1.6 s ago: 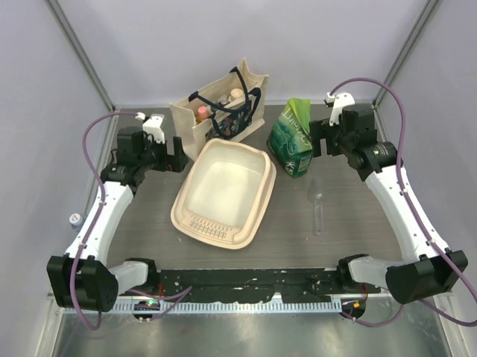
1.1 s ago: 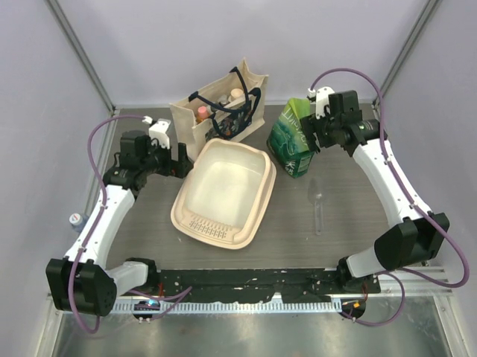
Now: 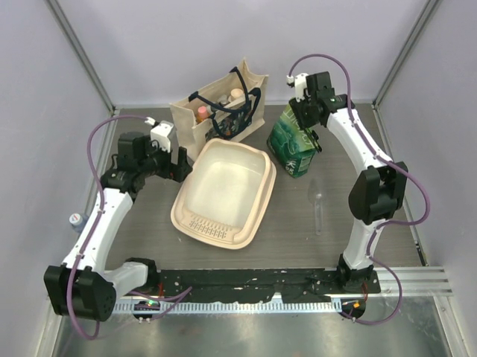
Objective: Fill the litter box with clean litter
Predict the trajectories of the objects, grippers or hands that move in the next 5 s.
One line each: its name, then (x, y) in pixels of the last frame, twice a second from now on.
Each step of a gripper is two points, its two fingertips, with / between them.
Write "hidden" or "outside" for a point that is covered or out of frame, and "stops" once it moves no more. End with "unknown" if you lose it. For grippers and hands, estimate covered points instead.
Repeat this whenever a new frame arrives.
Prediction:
green litter bag: (291, 141) (297, 149) (303, 157) (310, 159) (315, 161) stops
black bag clip: (314, 140) (322, 145) (331, 149) (340, 150) (347, 151) (347, 151) (347, 151) (347, 151) (347, 150) (347, 150) (346, 146)
robot's left gripper: (170, 159)/(192, 168) (171, 163)/(192, 172) (174, 165)/(195, 174) (179, 166)/(199, 176) (193, 164)/(210, 178) (199, 168)/(215, 185) (198, 166)/(213, 184) (196, 170)/(212, 187) stops
robot's right gripper: (300, 124)/(308, 120) (298, 122)/(298, 122) (306, 137)/(306, 137) (315, 142)/(317, 130) (339, 133)/(353, 114) (353, 145)/(359, 127) (353, 156)/(356, 141) (347, 153)/(349, 143) (347, 153)/(348, 147) (347, 152)/(349, 144) (348, 147)/(348, 146)

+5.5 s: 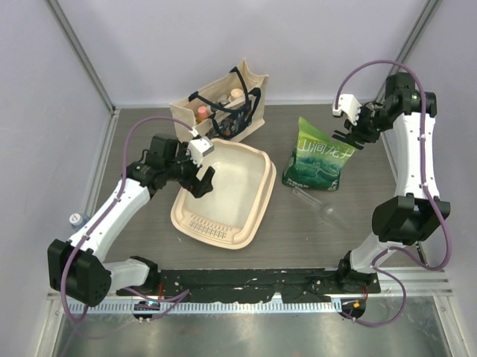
black bag clip: (348, 139) (378, 151) (369, 176) (360, 193) stops
robot's left gripper: (197, 171)/(213, 188) (200, 168)/(216, 184) (204, 172)/(220, 186) (205, 172)/(221, 186) (207, 173)/(222, 187) (214, 168)/(229, 185) (227, 145)/(242, 163) (263, 134)/(279, 144) (266, 124)/(282, 137) (267, 121)/(282, 135) (287, 106)/(300, 126)
robot's right gripper: (353, 138)/(353, 137) (382, 147)/(384, 146) (374, 176)/(375, 176) (363, 191)/(365, 192) (358, 192)/(365, 193) (349, 187)/(366, 193) (357, 160)/(370, 169) (345, 132)/(349, 142) (332, 129)/(332, 130) (339, 121)/(339, 121) (343, 129)/(343, 129)

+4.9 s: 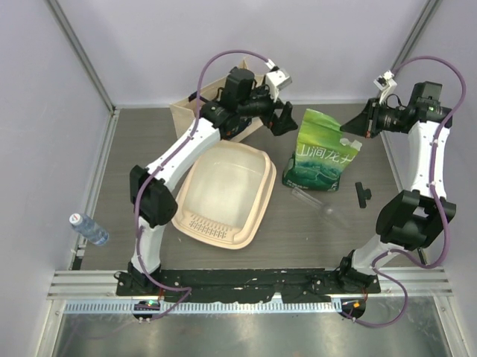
green litter bag: (320, 153) (320, 154) (319, 157) (315, 159) (313, 160) (312, 160) (311, 161) stops
robot's left gripper: (285, 108)/(298, 127) (309, 117)/(318, 136) (320, 133)/(320, 133) (315, 136)/(315, 136) (314, 136)/(314, 136) (313, 137)/(313, 137) (313, 138)/(313, 138) stops
robot's right gripper: (342, 128)/(342, 128) (343, 134)/(343, 134) (343, 142)/(354, 136) (352, 160)/(363, 143) (339, 168)/(346, 151) (338, 170)/(344, 149) (336, 163)/(340, 144) (333, 156)/(336, 137) (331, 157)/(333, 141) (332, 156)/(335, 138) (330, 158)/(332, 141)

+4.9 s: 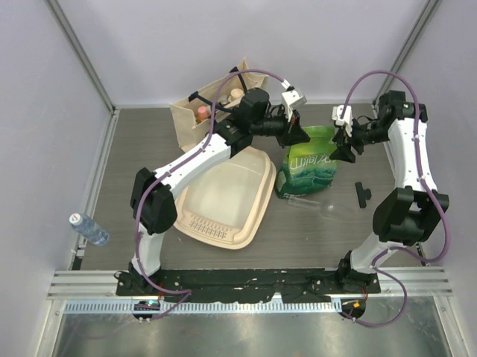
robot's left gripper: (309, 138)/(309, 138) (308, 136)/(308, 136) (305, 131)/(305, 131) (315, 114)/(315, 114) (306, 121)/(306, 121) stops
robot's right gripper: (330, 158)/(333, 141) (326, 157)/(327, 145) (330, 153)/(331, 148) (328, 154)/(331, 151) (356, 128)/(374, 128) (342, 141)/(358, 133) (340, 145)/(353, 135) (338, 146)/(349, 135) (336, 142)/(347, 131) (335, 141)/(344, 129) (335, 140)/(343, 126)

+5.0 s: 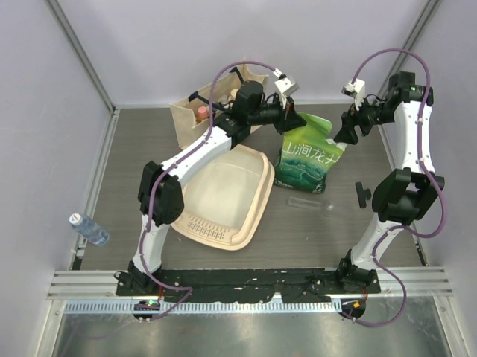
green litter bag: (308, 153) (308, 153) (308, 154) (307, 154) (307, 155) (308, 155) (321, 155) (323, 155) (323, 153) (324, 149) (325, 144)
robot's left gripper: (306, 121)/(306, 122) (306, 121)/(306, 122) (306, 121)/(306, 122) (307, 123)/(307, 123) (307, 122)/(307, 122) (307, 99)/(312, 107) (312, 127)/(312, 145) (319, 141)/(319, 161) (319, 129)/(324, 149) (313, 130)/(319, 151) (316, 104)/(324, 127)
robot's right gripper: (335, 140)/(343, 126) (335, 139)/(344, 124) (334, 144)/(342, 129) (326, 157)/(332, 140) (326, 151)/(332, 144) (331, 143)/(331, 143) (333, 129)/(333, 129) (338, 130)/(340, 129) (344, 133)/(357, 129) (362, 139)/(370, 137) (359, 137)/(361, 136)

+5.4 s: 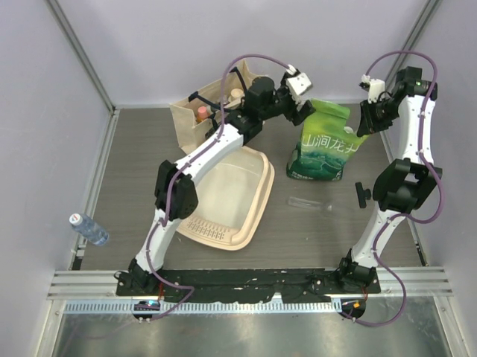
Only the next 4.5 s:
green litter bag: (326, 141) (326, 145) (322, 144) (314, 150) stops
clear plastic scoop: (322, 207) (322, 207) (322, 207) (322, 207) (322, 207) (322, 207) (322, 207) (322, 207) (314, 168) (315, 92)
robot's left gripper: (304, 91)/(315, 109) (319, 116)/(323, 123) (312, 113)/(313, 113) (310, 126)/(310, 127) (309, 122)/(310, 124) (307, 117)/(312, 124) (297, 114)/(308, 130) (272, 113)/(285, 130) (265, 106)/(279, 123) (264, 95)/(276, 116)
robot's right gripper: (358, 136)/(360, 135) (356, 134)/(357, 134) (353, 129)/(353, 129) (350, 133)/(362, 131) (328, 156)/(341, 129) (326, 224)/(326, 202) (309, 217)/(313, 196) (306, 211)/(308, 203) (299, 184)/(301, 179) (312, 73)/(314, 69)

